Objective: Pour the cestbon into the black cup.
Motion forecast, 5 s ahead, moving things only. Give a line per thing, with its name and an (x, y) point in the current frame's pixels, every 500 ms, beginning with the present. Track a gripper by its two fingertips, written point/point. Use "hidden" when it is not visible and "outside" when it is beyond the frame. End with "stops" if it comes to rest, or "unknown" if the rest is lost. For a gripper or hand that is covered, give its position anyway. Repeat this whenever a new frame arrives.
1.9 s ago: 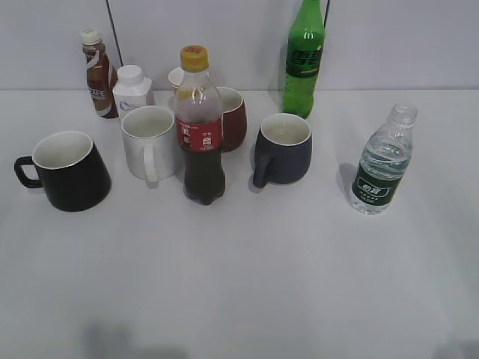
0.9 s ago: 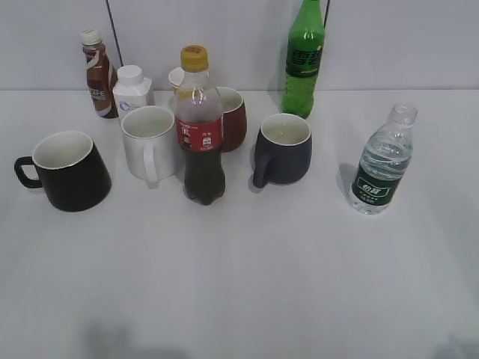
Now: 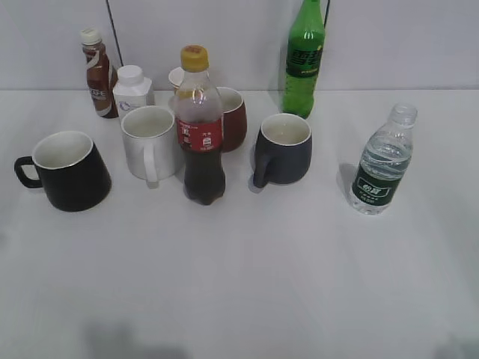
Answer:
black cup with white interior: (68, 171) (68, 171) (68, 171) (68, 171) (68, 171) (68, 170) (68, 167) (67, 164) (65, 160) (50, 147) (46, 140)
robot's left gripper: outside outside outside/(20, 198) (3, 190)/(30, 191) outside/(23, 186) (6, 180)/(31, 181) (13, 169)/(37, 170) (27, 160)/(48, 162) (39, 155)/(42, 156) (5, 128)/(9, 128) outside
robot's right gripper: outside outside outside outside outside outside outside outside outside outside (455, 114)/outside

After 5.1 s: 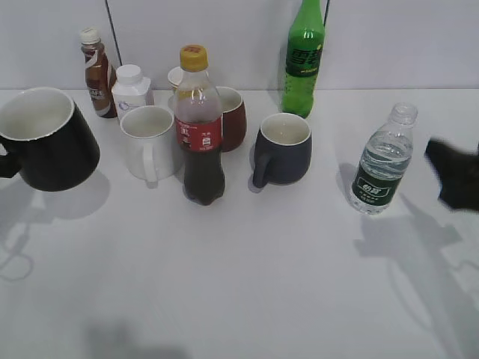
black cup with white interior: (46, 139) (47, 140) (88, 151) (128, 163) (168, 175) (196, 173) (218, 172) (219, 174) (221, 176) (221, 175) (201, 149)
clear Cestbon water bottle: (382, 162) (382, 161) (361, 139) (341, 116) (321, 94) (307, 94) (297, 93) (296, 88) (294, 83) (296, 84) (328, 86)
robot's left gripper: outside/(2, 116) outside/(3, 116) (6, 116)/(10, 117) (83, 136)/(86, 138) (137, 137)/(140, 139) (167, 130)/(170, 132) (190, 137)/(193, 139) (190, 137)/(193, 139) (190, 137)/(193, 139) (190, 137)/(193, 139) (192, 127)/(195, 129)
robot's right gripper: (435, 144)/outside (370, 231)/(409, 225) (359, 165)/(392, 160) (352, 153)/(383, 140) (305, 118)/(331, 86) (289, 114)/(306, 73) (294, 114)/(301, 70) (296, 97)/(297, 52) (297, 94)/(296, 49) (298, 95)/(301, 49) (292, 95)/(322, 64)

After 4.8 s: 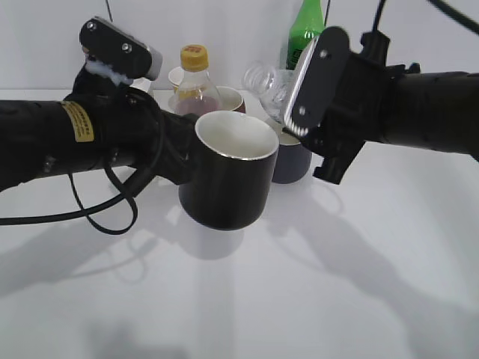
black cup with white interior: (225, 169) (161, 121) (35, 93) (51, 129) (68, 152) (71, 153) (73, 152) (75, 151) stops
clear Cestbon water bottle: (297, 102) (372, 66) (382, 97) (379, 126) (377, 143) (373, 144) stops
robot's left gripper: (193, 130)/(196, 132) (109, 88)/(112, 89) outside (10, 138)/(13, 138) (28, 140)/(32, 141) (29, 142)/(40, 142) (18, 137)/(40, 138) outside/(4, 104) outside outside outside
robot's right gripper: (291, 124)/(307, 84) (358, 67)/(396, 54) (357, 103)/(391, 94) (364, 127)/(397, 124) (358, 146)/(390, 144) (353, 150)/(385, 147) (351, 145)/(389, 141) (375, 77)/(421, 72) (466, 81)/outside outside outside

